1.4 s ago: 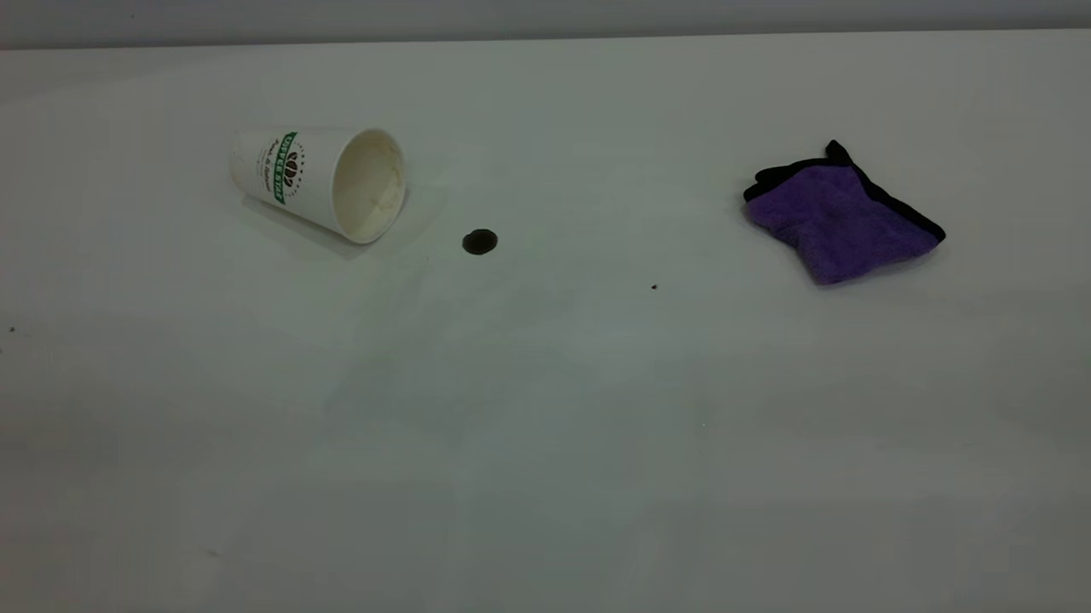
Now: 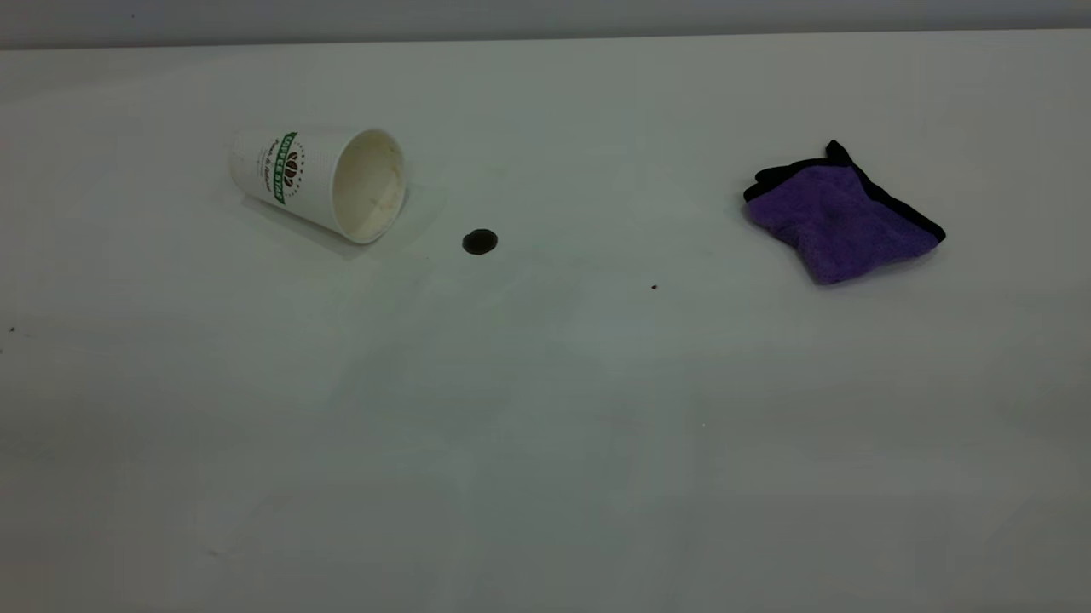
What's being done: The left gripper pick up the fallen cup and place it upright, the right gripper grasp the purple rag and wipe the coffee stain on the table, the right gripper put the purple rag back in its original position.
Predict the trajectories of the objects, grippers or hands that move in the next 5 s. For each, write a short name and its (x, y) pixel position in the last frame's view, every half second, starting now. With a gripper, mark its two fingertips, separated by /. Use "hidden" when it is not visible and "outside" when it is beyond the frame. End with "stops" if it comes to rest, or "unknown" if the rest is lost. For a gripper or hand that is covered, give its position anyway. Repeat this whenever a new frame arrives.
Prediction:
white paper cup: (321, 182) (321, 182) (321, 182) (321, 182) (321, 182) (321, 182) (321, 182) (312, 170) (281, 127) (263, 100) (278, 118)
robot's left gripper: outside outside outside (262, 76)/(335, 93) (286, 98)/(354, 123) (301, 82)/(364, 123) (308, 122)/(367, 163) (298, 117)/(352, 157) (270, 128)/(277, 134) (182, 39)/(182, 39) (236, 119)/(236, 119)

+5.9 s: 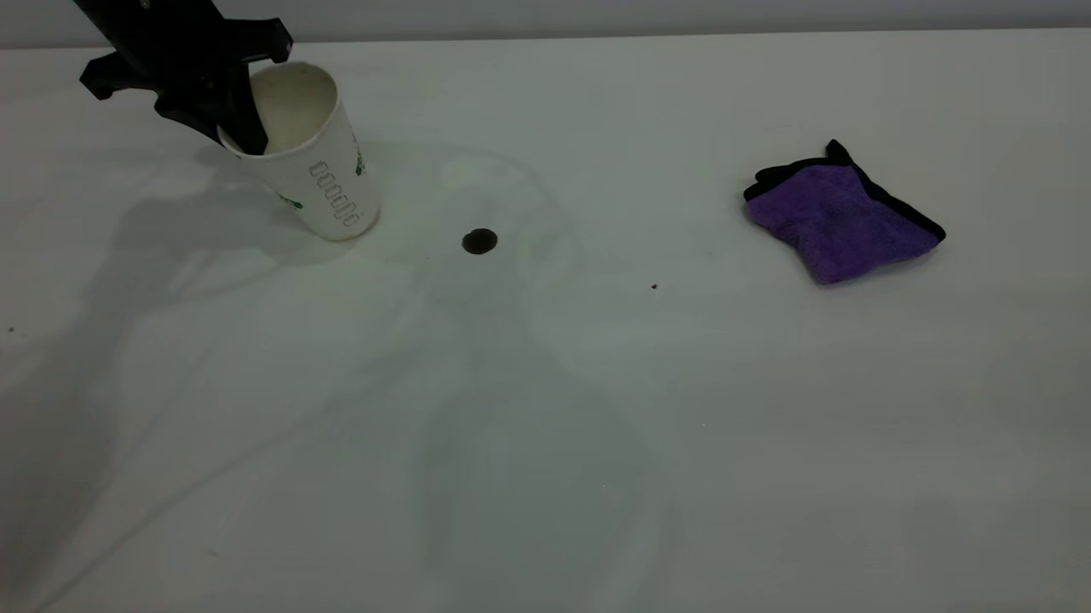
robot's left gripper: (260, 146)/(261, 146) (252, 149)/(270, 146) (238, 135)/(283, 127) (241, 53)/(295, 44) outside outside outside outside outside outside outside

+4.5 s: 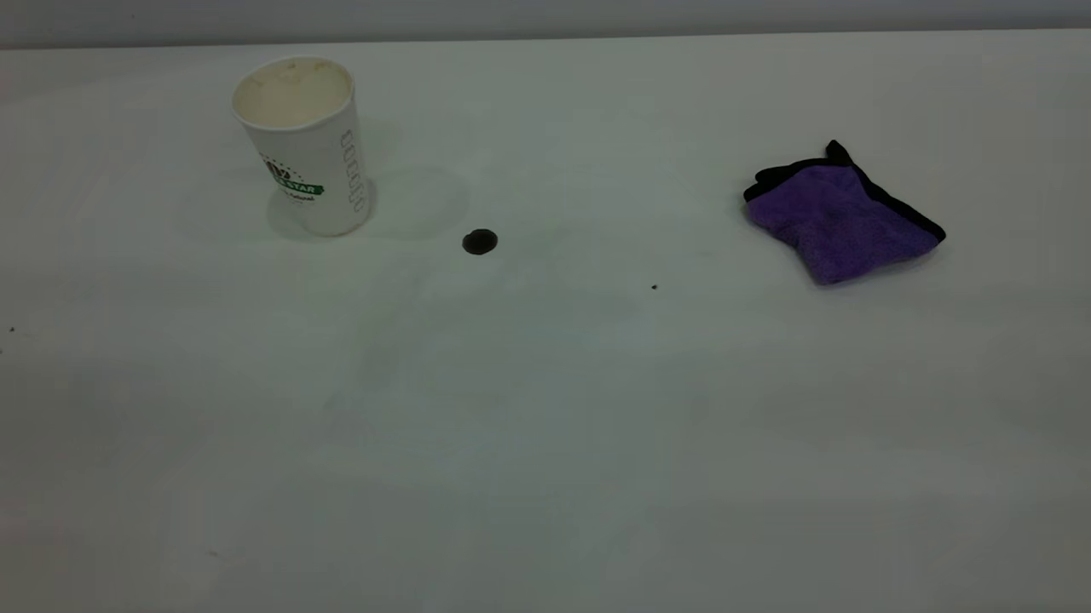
purple rag with black trim: (842, 215) (842, 215) (842, 215) (842, 215) (842, 215) (842, 215) (791, 218) (711, 223) (631, 228) (521, 213) (469, 246)
robot's right gripper: outside outside outside outside (1000, 56)/(1085, 53) (867, 190)/(938, 181) (824, 184)/(887, 173) (828, 227)/(846, 222) (641, 228)/(645, 227) (530, 219)/(535, 218) (478, 250)/(483, 247)

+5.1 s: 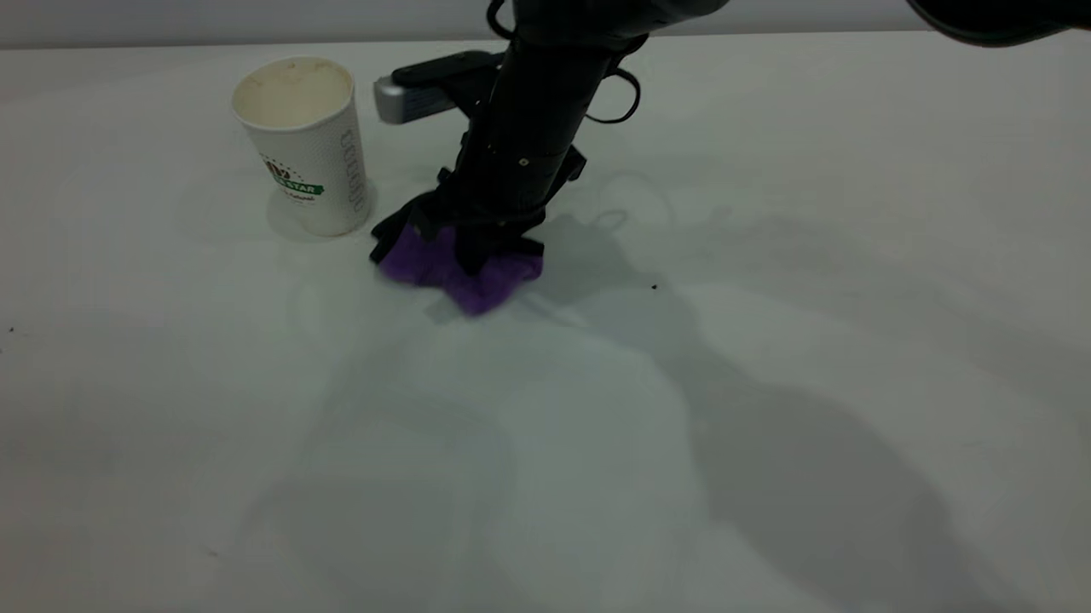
purple rag with black trim: (457, 254) (463, 334) (532, 240) (479, 246) (614, 205) (797, 188) (818, 196) (791, 206) stops
robot's right gripper: (470, 264)/(475, 262) (484, 341)/(489, 338) (539, 250)/(546, 248) (486, 220)/(494, 219) (599, 219)/(607, 215) (823, 189)/(832, 186) (814, 205)/(825, 203) (754, 212)/(807, 205) outside outside outside

